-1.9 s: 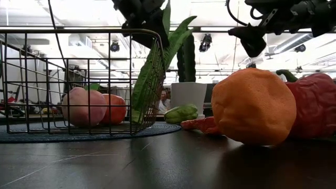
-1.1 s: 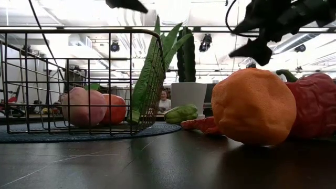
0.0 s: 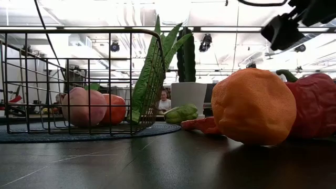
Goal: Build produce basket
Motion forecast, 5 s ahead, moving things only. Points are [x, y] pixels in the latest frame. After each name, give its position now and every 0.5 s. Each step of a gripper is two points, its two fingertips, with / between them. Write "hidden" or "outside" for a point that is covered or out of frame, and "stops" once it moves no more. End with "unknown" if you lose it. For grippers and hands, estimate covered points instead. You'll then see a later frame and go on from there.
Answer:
red bell pepper: [310, 106] [303, 105] [297, 105] [289, 105] [278, 105] [269, 104] [268, 101] [260, 45] [248, 24] [242, 17] [242, 18]
left gripper: outside outside outside outside outside outside outside outside outside [214, 3]/[205, 2] [231, 14]/[227, 10]
right gripper: [303, 22]/[272, 48] [315, 38]/[281, 61] [327, 53]/[291, 74] [331, 69]/[295, 85] [304, 88]/[277, 86] [290, 94]/[269, 89] [288, 91]/[267, 86] [281, 39]/[261, 33] [269, 30]/[251, 19] [263, 27]/[247, 14] [263, 27]/[247, 14]

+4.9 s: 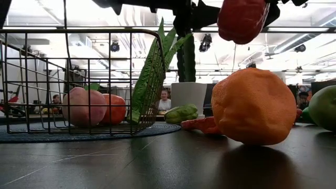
red bell pepper: [242, 18] [242, 16] [225, 10] [173, 12] [138, 38] [131, 75] [125, 105] [124, 109] stops
left gripper: [231, 15]/[227, 11] [232, 13]/[228, 9] [216, 4]/[212, 5] [168, 0]/[164, 7] [140, 14]/[133, 23] [141, 37]/[129, 46] [141, 56]/[126, 65] [142, 57]/[128, 67] [144, 50]/[132, 60] [147, 38]/[137, 48] [151, 27]/[142, 37]
right gripper: [263, 27]/[247, 15] [262, 27]/[247, 13] [263, 13]/[251, 4] [253, 6]/[252, 0] [244, 8]/[251, 0] [241, 13]/[249, 0] [239, 19]/[248, 1] [240, 26]/[251, 4] [239, 33]/[249, 12] [237, 42]/[242, 22] [235, 50]/[235, 33]

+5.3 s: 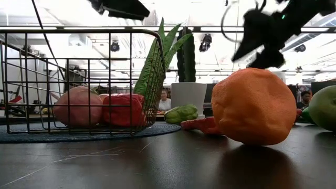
red chili pepper: [211, 125] [211, 125] [211, 125] [210, 125] [210, 125] [208, 125] [211, 115] [216, 79] [208, 30] [206, 18] [204, 6]
left gripper: [149, 14]/[143, 19] [147, 3]/[144, 6] [147, 3]/[144, 6] outside outside outside outside outside outside outside outside
right gripper: [247, 68]/[232, 60] [262, 92]/[247, 87] [239, 71]/[228, 55] [234, 94]/[217, 86] [229, 117]/[206, 117] [222, 130]/[203, 134] [224, 119]/[216, 121] [226, 81]/[221, 82] [212, 31]/[208, 30] [217, 22]/[211, 17] [221, 13]/[213, 5]

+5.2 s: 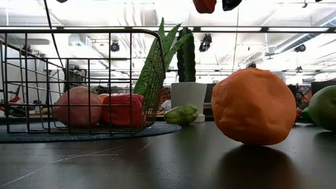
red chili pepper: [203, 1] [192, 5] [180, 10] [169, 14] [140, 38] [111, 61] hidden hidden hidden hidden hidden
left gripper: outside outside outside outside outside [120, 48]/[114, 48] [124, 39]/[118, 40] [129, 24]/[125, 27] outside outside outside
right gripper: [223, 9]/[214, 0] [227, 6]/[220, 0] [230, 3]/[226, 0] [234, 0]/[232, 0] [227, 8]/[231, 1] [220, 16]/[229, 3] [220, 25]/[230, 8] [224, 35]/[233, 16] [253, 63]/[253, 48] [324, 76]/[335, 74] [328, 87]/[335, 88]

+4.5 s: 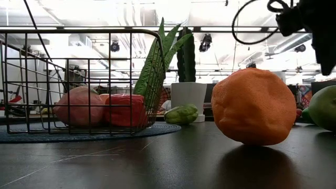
green pear: [333, 108] [332, 108] [332, 108] [323, 99] [277, 55] [237, 18] [224, 9] [224, 12] [223, 12] [223, 11] [205, 16]
left gripper: outside outside outside outside outside outside outside [203, 3]/[199, 0] [222, 4]/[218, 0] [222, 3]/[219, 0] [208, 5]/[203, 6]
right gripper: [324, 76]/[335, 74] [328, 87]/[335, 88] [332, 98]/[335, 102] [327, 100]/[327, 103] [287, 59]/[282, 55] [251, 26]/[244, 14] [235, 22]/[231, 7] [231, 26]/[229, 11] [230, 27]/[229, 10] [230, 26]/[232, 6] [230, 25]/[236, 0]

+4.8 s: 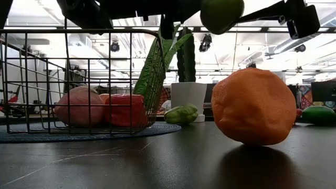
green pear: [222, 11] [180, 24] [138, 38] [114, 69] [113, 103] [109, 103] stops
left gripper: [222, 2]/[218, 0] [188, 10]/[180, 15] [155, 19]/[141, 29] [136, 35]/[123, 46] [138, 47]/[132, 56] [138, 26]/[131, 32] [138, 0]/[129, 0] outside outside outside outside
right gripper: [230, 25]/[236, 0] outside outside outside outside outside outside [230, 55]/[238, 30] [264, 95]/[254, 88] [279, 120]/[261, 121] [277, 125]/[266, 126]

